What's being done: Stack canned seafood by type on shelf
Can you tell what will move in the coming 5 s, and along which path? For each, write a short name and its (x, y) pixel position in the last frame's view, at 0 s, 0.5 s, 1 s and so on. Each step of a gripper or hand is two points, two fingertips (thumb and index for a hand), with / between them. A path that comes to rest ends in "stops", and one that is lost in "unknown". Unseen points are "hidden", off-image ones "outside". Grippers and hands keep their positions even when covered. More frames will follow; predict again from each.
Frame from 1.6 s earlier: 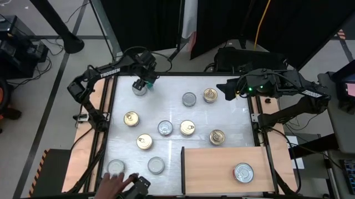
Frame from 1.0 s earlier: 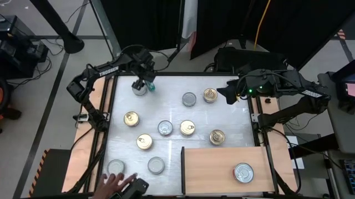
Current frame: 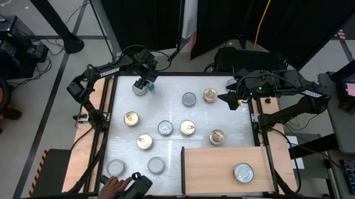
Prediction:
teal-labelled silver can: (149, 84) (149, 84) (149, 83) (149, 83) (155, 83) (179, 80) (208, 94) (224, 106) (224, 101) stops
human hand: (132, 177)/(116, 177) (134, 177)/(117, 177) (137, 177)/(119, 175) (139, 178)/(123, 174) (136, 184)/(123, 178) outside outside outside outside outside outside
robot's left gripper: (155, 74)/(150, 83) (153, 73)/(148, 82) (154, 76)/(147, 84) (153, 80)/(147, 86) (153, 81)/(150, 85) (175, 73)/(176, 80) (204, 83)/(205, 89) (219, 98)/(219, 100) (218, 101)/(219, 100) stops
robot's right gripper: (218, 96)/(226, 88) (218, 96)/(226, 88) (217, 95)/(225, 87) (217, 95)/(225, 88) (217, 95)/(225, 87) (226, 86)/(232, 79) (248, 69)/(248, 63) (246, 74)/(244, 73) (239, 93)/(240, 95) (230, 99)/(231, 100) (238, 95)/(236, 97)

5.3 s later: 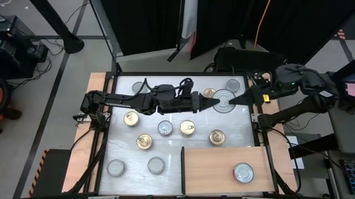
teal-labelled silver can: (224, 101) (224, 100) (226, 102) (248, 118) (265, 137) (264, 151) (263, 166) (266, 174) (264, 172) (261, 171) (261, 170)
robot's left gripper: (218, 102)/(220, 101) (218, 100)/(219, 100) (218, 101)/(220, 101) (216, 104)/(217, 103) (210, 101)/(211, 102) (209, 101)/(211, 102) (208, 104)/(211, 105) (208, 107)/(210, 108) (208, 109)/(210, 110) (208, 108)/(209, 110) (209, 104)/(209, 109)
robot's right gripper: (228, 102)/(229, 102) (230, 102)/(230, 101) (231, 102)/(231, 101) (256, 118)/(253, 117) (269, 134)/(267, 131) (269, 148)/(266, 144) (268, 167)/(264, 163) (270, 172)/(267, 167) (269, 171)/(266, 165) (269, 168)/(265, 157) (249, 175)/(248, 166)

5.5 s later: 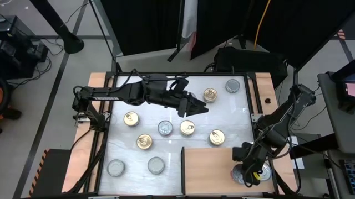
pink-labelled silver can: (165, 128) (165, 128) (165, 128) (165, 128) (165, 128) (165, 128) (165, 128) (165, 128) (159, 128) (155, 127) (152, 127)
robot's left gripper: (206, 105)/(208, 111) (206, 108)/(207, 115) (157, 116)/(163, 127) (157, 126)/(157, 127) (164, 128)/(164, 128) (159, 129)/(159, 129) (157, 129)/(157, 129) (158, 131)/(158, 131) (156, 133)/(156, 133) (146, 132)/(146, 132) (148, 119)/(146, 128)
robot's right gripper: (242, 174)/(242, 172) (245, 171)/(245, 171) (237, 137)/(237, 137) (232, 88)/(232, 88) (234, 85)/(234, 85) (231, 86)/(231, 86) (213, 86)/(213, 86) (204, 90)/(204, 90) (206, 89)/(206, 89) (207, 90)/(207, 90) (206, 93)/(206, 93)

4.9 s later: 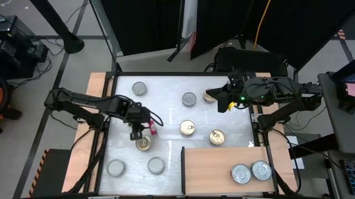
pink-labelled silver can: (153, 127) (151, 127) (153, 129) (158, 135) (165, 143) (166, 143) (165, 143) (167, 139) (172, 130) (172, 125) (172, 124)
robot's left gripper: (145, 123)/(145, 129) (155, 115)/(147, 125) (157, 121)/(149, 129) (155, 126)/(152, 128) (155, 132)/(154, 135) (163, 142)/(163, 142) (162, 141)/(162, 141) (162, 140)/(162, 140) (154, 126)/(154, 126) (166, 124)/(166, 124) (166, 124)/(166, 124)
robot's right gripper: (206, 92)/(206, 92) (208, 106)/(208, 106) (208, 107)/(210, 105) (209, 108)/(211, 105) (212, 110)/(215, 108) (210, 104)/(213, 102) (210, 106)/(213, 104) (209, 107)/(213, 106) (209, 109)/(212, 107) (209, 106)/(213, 104) (209, 106)/(212, 104)

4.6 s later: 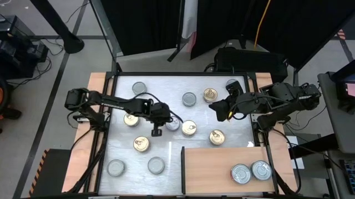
pink-labelled silver can: (172, 124) (172, 124) (171, 124) (165, 126) (169, 133) (169, 133) (169, 133) (169, 133) (169, 133) (167, 133) (164, 133)
robot's left gripper: (165, 124)/(165, 124) (166, 124)/(166, 124) (165, 125)/(165, 125) (155, 126)/(155, 126) (158, 129)/(158, 129) (162, 135)/(162, 135) stops

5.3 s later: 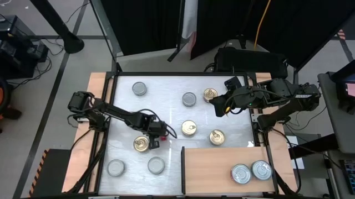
pink-labelled silver can: (163, 133) (163, 133) (163, 134) (163, 134) (164, 134) (166, 127) (176, 119) (212, 110) (221, 106) stops
robot's left gripper: (157, 135)/(157, 135) (148, 136)/(148, 136) (158, 126)/(155, 137) (165, 131)/(157, 139) (166, 132)/(160, 138) (162, 132)/(158, 136) (176, 111)/(175, 117) (213, 103)/(213, 107) (217, 104)/(217, 104) stops
robot's right gripper: (210, 101)/(213, 99) (211, 102)/(214, 100) (211, 103)/(214, 101) (210, 105)/(214, 102) (210, 105)/(214, 102) (210, 105)/(214, 102) (225, 78)/(226, 75) (244, 69)/(246, 67) (249, 102)/(250, 99) (233, 110)/(234, 103) (224, 112)/(225, 105)

